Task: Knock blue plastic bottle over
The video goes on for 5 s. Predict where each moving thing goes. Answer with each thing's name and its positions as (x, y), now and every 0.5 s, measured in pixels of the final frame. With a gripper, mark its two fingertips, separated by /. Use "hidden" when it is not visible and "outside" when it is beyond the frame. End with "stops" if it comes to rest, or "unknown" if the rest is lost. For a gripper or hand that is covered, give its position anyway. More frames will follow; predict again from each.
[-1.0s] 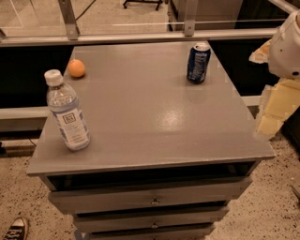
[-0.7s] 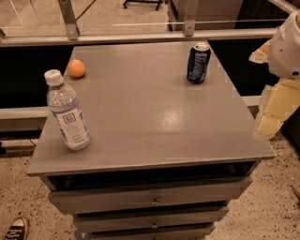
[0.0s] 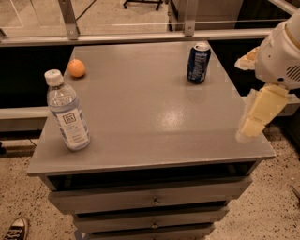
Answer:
clear plastic bottle with blue label: (68, 112) (68, 112) (68, 112) (68, 112) (68, 112) (68, 112) (68, 112) (66, 109) (73, 95) (80, 91) (87, 87)
robot gripper with yellow fingers: (242, 139)/(236, 65) (187, 151)/(190, 83) (161, 154)/(166, 87) (127, 155)/(138, 90) (93, 156)/(111, 92) (64, 156)/(86, 95) (46, 154)/(68, 100) (47, 137)/(66, 101) (57, 116)/(73, 90) (72, 115)/(83, 88) (88, 113)/(93, 86)

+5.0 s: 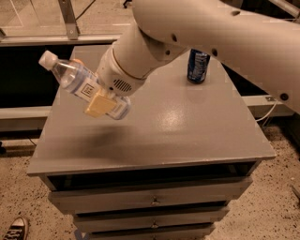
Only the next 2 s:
clear plastic bottle with blue label: (87, 87) (98, 101) (106, 113) (107, 118) (109, 124)
robot gripper with yellow fingers: (88, 113)/(93, 86) (106, 125)/(107, 99) (117, 137)/(117, 111) (119, 143)/(119, 104) (120, 150)/(120, 97)

